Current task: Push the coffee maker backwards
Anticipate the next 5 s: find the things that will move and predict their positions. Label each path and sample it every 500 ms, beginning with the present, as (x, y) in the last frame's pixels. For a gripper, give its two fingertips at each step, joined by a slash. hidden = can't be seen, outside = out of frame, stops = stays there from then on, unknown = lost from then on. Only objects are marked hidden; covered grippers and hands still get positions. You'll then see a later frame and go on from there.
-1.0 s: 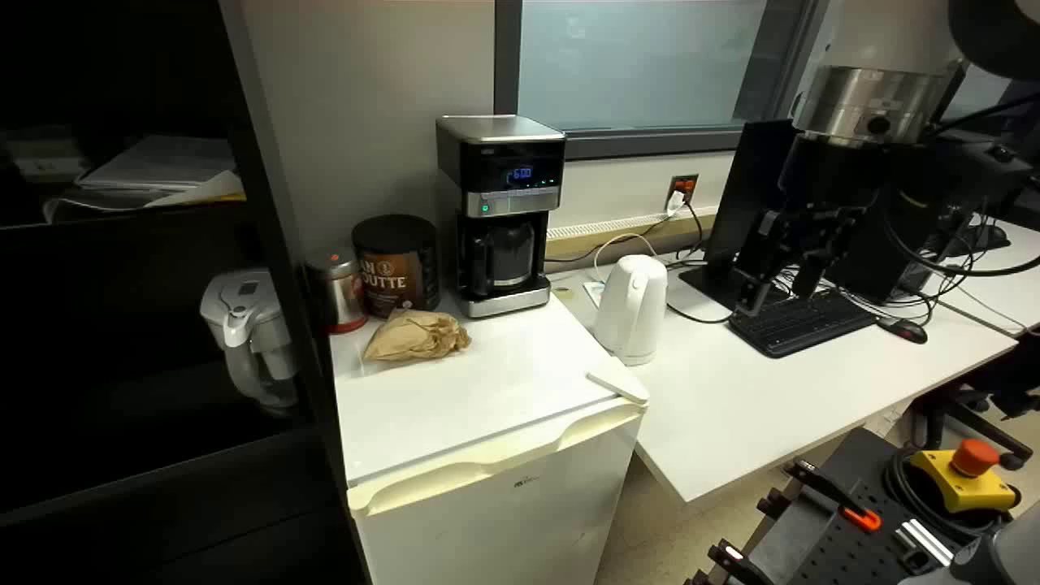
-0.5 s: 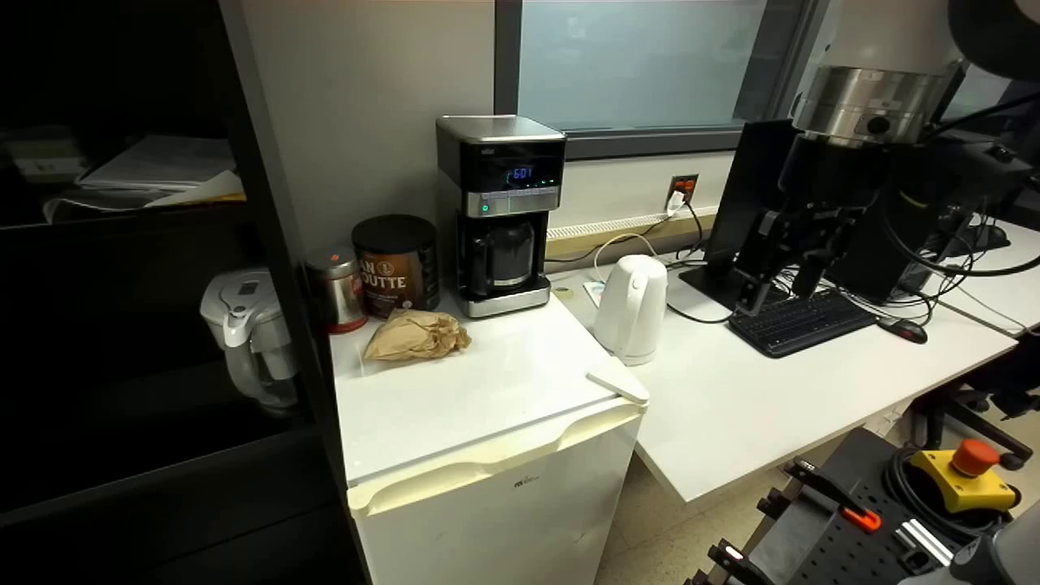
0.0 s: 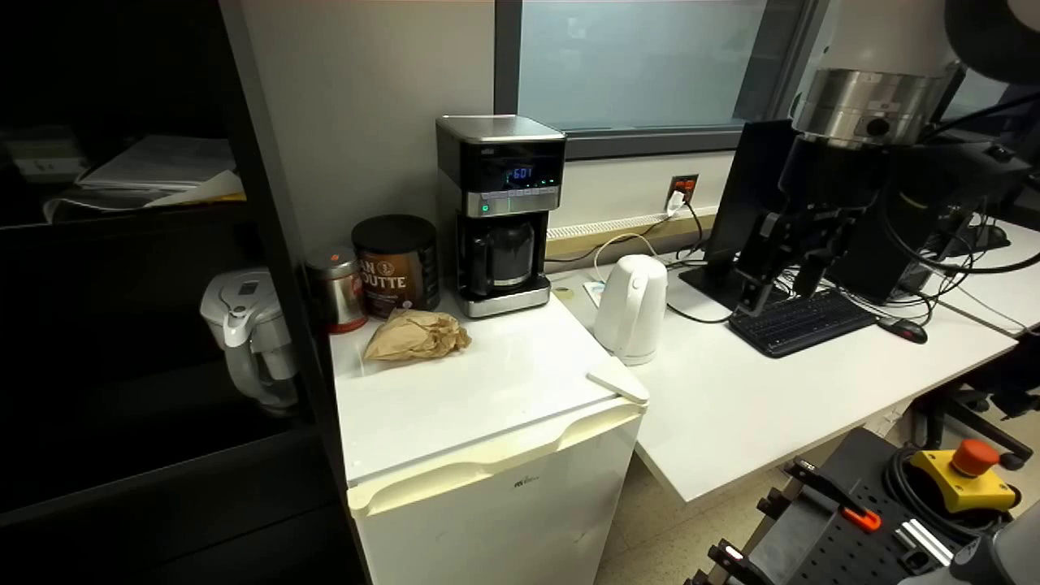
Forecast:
gripper: (799, 292)/(749, 309) (787, 279)/(756, 310) (751, 243)/(744, 283) (697, 227)/(703, 258) (642, 208)/(644, 213) (600, 186)/(600, 187) (582, 179)/(582, 180) (572, 189)/(572, 190) (563, 194)/(563, 194) (553, 192)/(553, 192) (546, 191)/(546, 192)

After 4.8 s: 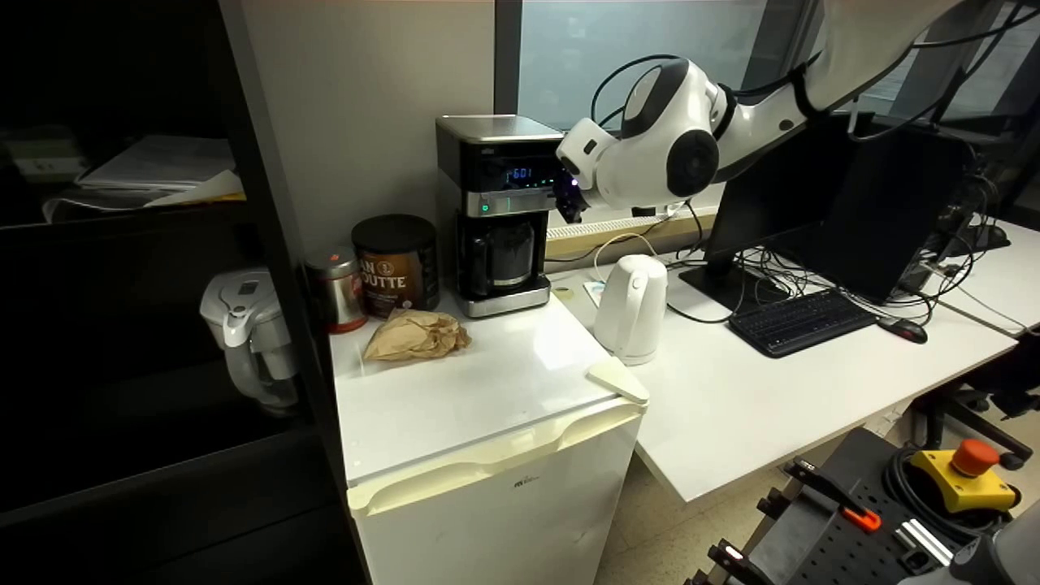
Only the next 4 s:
gripper: (547, 191)/(548, 192) (545, 191)/(545, 192) (546, 191)/(546, 192) (546, 190)/(546, 191) (530, 197)/(530, 197) (525, 214)/(525, 215) (539, 225)/(539, 226) (548, 228)/(548, 229) (558, 240)/(558, 241)

